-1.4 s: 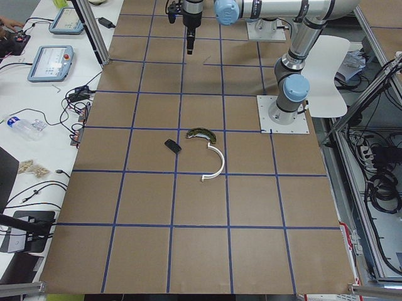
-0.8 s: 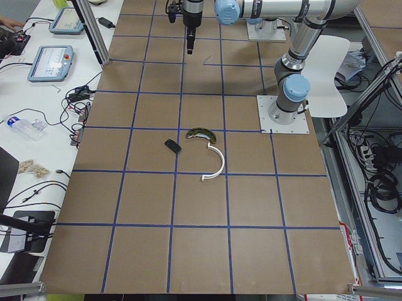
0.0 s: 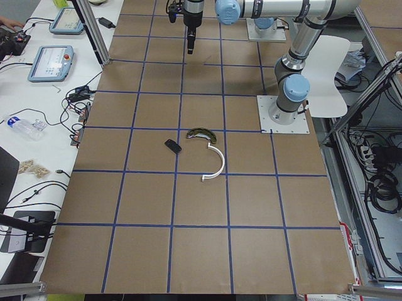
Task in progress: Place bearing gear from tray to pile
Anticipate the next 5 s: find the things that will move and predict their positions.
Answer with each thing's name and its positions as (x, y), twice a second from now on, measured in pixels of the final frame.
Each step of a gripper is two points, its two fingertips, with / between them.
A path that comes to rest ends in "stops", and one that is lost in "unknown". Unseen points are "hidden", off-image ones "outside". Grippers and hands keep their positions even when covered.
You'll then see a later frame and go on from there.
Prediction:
robot's left gripper: (190, 54)/(191, 42) (190, 54)/(191, 42) (190, 55)/(191, 42) (190, 55)/(191, 42) (190, 55)/(191, 42) (189, 54)/(190, 41) (183, 50)/(185, 39) (179, 55)/(181, 44) (185, 63)/(185, 54) (185, 69)/(186, 60) (187, 70)/(187, 62)
robot's right gripper: (200, 1)/outside (200, 18)/(200, 16) (196, 33)/(196, 31) (191, 49)/(192, 47) (188, 47)/(191, 42) (184, 23)/(186, 17) (189, 1)/outside outside outside outside outside

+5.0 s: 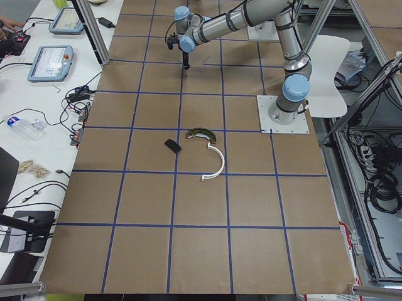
small black bearing gear: (188, 65) hidden (188, 65) (185, 78) (180, 94) (177, 113) (178, 141) (178, 145) stops
small black bearing gear: hidden hidden hidden hidden hidden (189, 46) (187, 56) hidden hidden hidden hidden
robot's left gripper: (187, 70)/(187, 62) (189, 70)/(189, 63) (188, 68)/(189, 65) (185, 68)/(185, 65) (181, 86)/(181, 84) (178, 116)/(179, 113) (177, 140)/(178, 136) (177, 146)/(178, 141) (172, 146)/(176, 132) (167, 110)/(170, 98) (177, 80)/(176, 69)
robot's right gripper: outside outside outside (195, 14)/(196, 12) (193, 33)/(194, 32) (188, 49)/(190, 48) (185, 50)/(188, 48) (178, 30)/(181, 21) outside outside outside

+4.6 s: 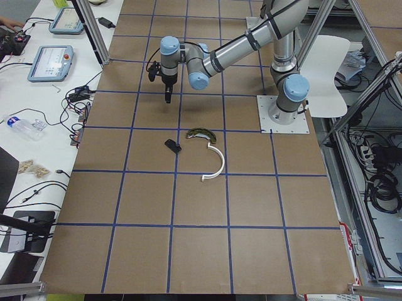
small black bearing gear: hidden hidden hidden hidden hidden (187, 57) (181, 65) (173, 77) (169, 100) (170, 137) (174, 157)
robot's left gripper: (169, 103)/(171, 91) (178, 75)/(178, 64) (183, 62)/(182, 51) (186, 62)/(185, 52) (187, 63)/(186, 54) (187, 61)/(187, 57) (187, 61)/(187, 58) (176, 72)/(177, 69) (169, 98)/(170, 94) (173, 139)/(175, 135) (175, 161)/(177, 156)

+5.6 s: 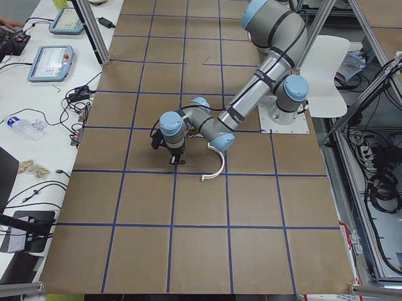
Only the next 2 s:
robot's left gripper: (178, 162)/(181, 153) (167, 125)/(172, 110) (171, 64)/(175, 51) (182, 47)/(184, 34) (187, 51)/(188, 38)

